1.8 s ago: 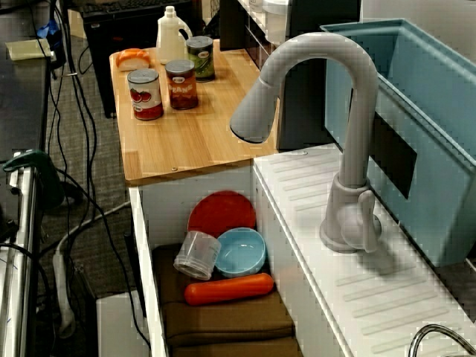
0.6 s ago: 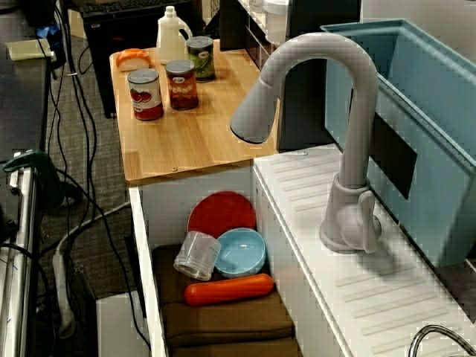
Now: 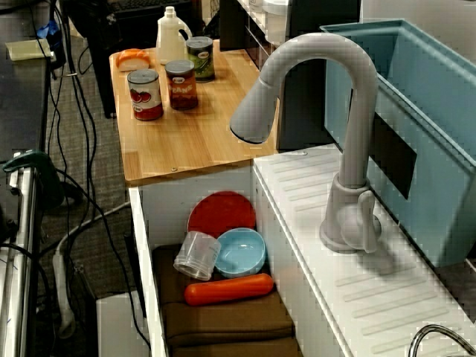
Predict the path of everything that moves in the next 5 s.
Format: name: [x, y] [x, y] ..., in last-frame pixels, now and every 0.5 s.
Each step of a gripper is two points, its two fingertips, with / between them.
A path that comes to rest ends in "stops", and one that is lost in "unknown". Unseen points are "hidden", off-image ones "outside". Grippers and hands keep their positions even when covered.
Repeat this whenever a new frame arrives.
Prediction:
red and white tomato can: [146, 94] [146, 94] [146, 94] [146, 94] [146, 94] [146, 94] [150, 99] stops
black robot gripper: [105, 31]/[113, 43] [115, 37]/[124, 49] [114, 41]/[123, 53] [114, 45]/[122, 58] [115, 51]/[122, 64] [117, 58]/[124, 71] [117, 62]/[127, 75] [114, 59]/[123, 71] [113, 49]/[122, 60] [122, 54]/[130, 67] [128, 65]/[135, 79]

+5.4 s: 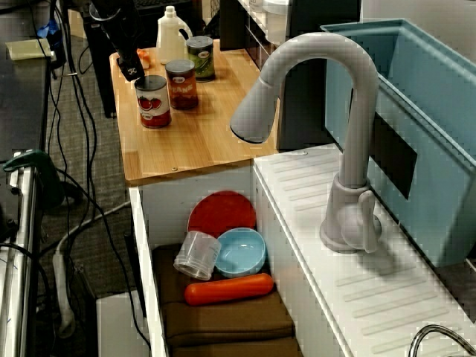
red and white tomato can: [152, 102] [152, 102] [152, 102] [152, 102] [152, 102] [152, 102] [152, 102] [152, 101] [151, 100] [153, 106] [155, 111]
black robot gripper: [129, 65]/[135, 80] [131, 61]/[136, 75] [133, 57]/[138, 71] [133, 61]/[137, 75] [135, 50]/[140, 62] [131, 26]/[138, 36] [128, 42]/[136, 53] [129, 54]/[138, 66] [132, 63]/[143, 76] [131, 63]/[142, 75] [129, 62]/[140, 75]

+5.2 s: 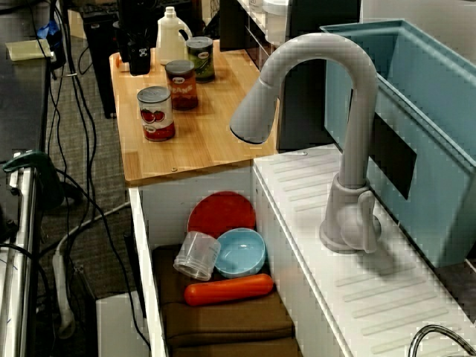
red and white tomato can: [156, 114] [161, 123] [167, 131] [171, 142] [173, 162] [182, 240] [184, 256] stops
clear plastic cup: [197, 255] [197, 255] [197, 255] [197, 255] [197, 255] [227, 250] [233, 248] stops
black robot gripper: [128, 62]/[140, 74] [135, 79]/[148, 92] [143, 96]/[156, 109] [149, 111]/[163, 124] [152, 117]/[166, 131] [152, 116]/[165, 130] [146, 94]/[158, 106] [139, 61]/[153, 71] [146, 42]/[162, 51] [151, 44]/[170, 52] [155, 51]/[176, 58]

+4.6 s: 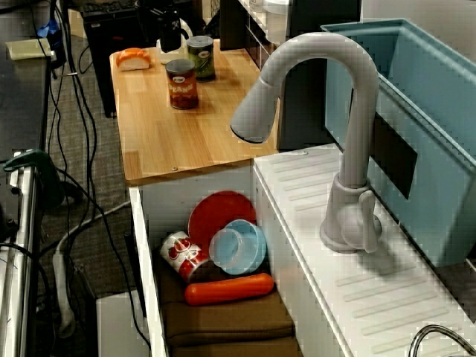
black robot gripper: [152, 45]/[171, 52] [156, 52]/[177, 59] [161, 57]/[184, 64] [163, 55]/[186, 61] [165, 53]/[188, 59] [166, 52]/[190, 57] [167, 53]/[192, 56] [168, 54]/[195, 55] [167, 57]/[195, 57] [165, 55]/[193, 54] [163, 57]/[192, 54]

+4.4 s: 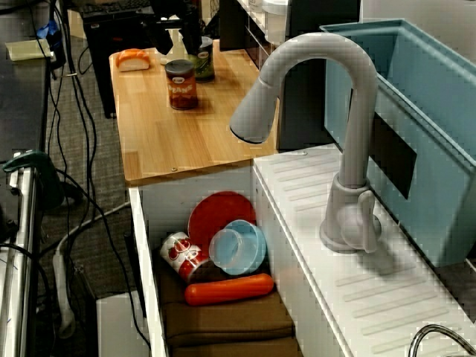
orange beans can: [181, 85] [181, 85] [181, 85] [181, 85] [181, 85] [181, 85] [181, 86] [179, 87] [171, 96] [163, 107] [154, 117]
black robot gripper: [165, 54]/[193, 54] [164, 56]/[192, 54] [162, 58]/[191, 53] [161, 61]/[191, 54] [161, 64]/[192, 57] [161, 67]/[192, 60] [161, 70]/[193, 63] [161, 75]/[193, 68] [154, 83]/[188, 77] [146, 93]/[180, 87] [138, 103]/[173, 98]

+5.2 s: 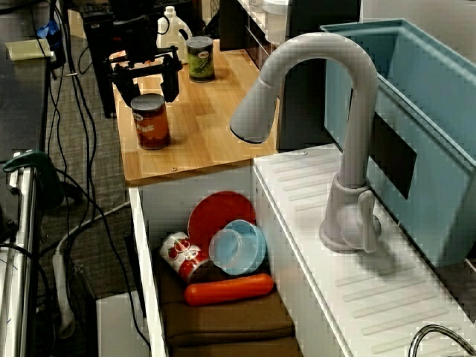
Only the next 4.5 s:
orange beans can: [150, 121] [150, 123] [150, 125] [151, 129] [159, 137] [193, 189] [237, 253] [262, 284] stops
black robot gripper: [135, 106]/[170, 102] [134, 109]/[170, 105] [134, 112]/[170, 107] [134, 118]/[172, 113] [141, 134]/[180, 129] [144, 144]/[184, 140] [143, 149]/[182, 145] [138, 146]/[176, 142] [136, 123]/[171, 119] [137, 99]/[170, 96]

